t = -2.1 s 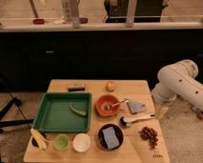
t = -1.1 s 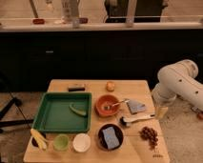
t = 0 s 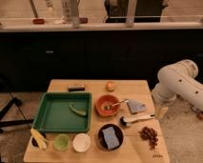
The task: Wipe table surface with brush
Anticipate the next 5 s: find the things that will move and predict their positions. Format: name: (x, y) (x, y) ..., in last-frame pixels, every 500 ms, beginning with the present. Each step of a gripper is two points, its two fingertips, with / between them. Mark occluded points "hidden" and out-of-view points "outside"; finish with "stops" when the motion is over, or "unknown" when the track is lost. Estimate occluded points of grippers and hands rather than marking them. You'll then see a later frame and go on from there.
robot's right gripper: (157, 118)/(152, 95) (157, 118)/(152, 95) (151, 122)/(150, 102) (147, 124)/(151, 105) (147, 124)/(151, 105) (147, 125)/(151, 106) (141, 128)/(145, 110) (139, 127)/(145, 110) (137, 126)/(145, 110) (135, 127)/(143, 112) (137, 127)/(145, 112)

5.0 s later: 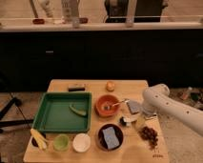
white dish brush with black bristles: (136, 119) (136, 119) (136, 118) (136, 117) (136, 117) (135, 116) (137, 115) (137, 114) (138, 116) (137, 116) (136, 117)
robot's right gripper: (137, 127)/(145, 112) (137, 127)/(144, 112) (139, 125)/(142, 116) (141, 121)/(141, 120) (140, 120)/(140, 119) (140, 117)/(140, 116) (142, 115)/(142, 113) (142, 114)/(142, 112) (143, 114)/(143, 113) (142, 114)/(142, 113) (141, 115)/(141, 114)

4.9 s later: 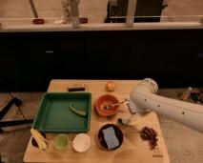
white dish brush with black bristles: (136, 117) (136, 117) (137, 117) (138, 116) (135, 113) (133, 116) (135, 115) (137, 113) (133, 115) (133, 120) (141, 121)
robot's right gripper: (141, 115)/(141, 113) (141, 115)/(141, 113) (144, 116)/(144, 115) (149, 113)/(149, 112) (144, 110)/(144, 109) (142, 114)/(142, 113) (152, 117)/(151, 115) (150, 111)/(149, 110) (142, 111)/(142, 110) (141, 116)/(141, 115) (153, 118)/(152, 117)

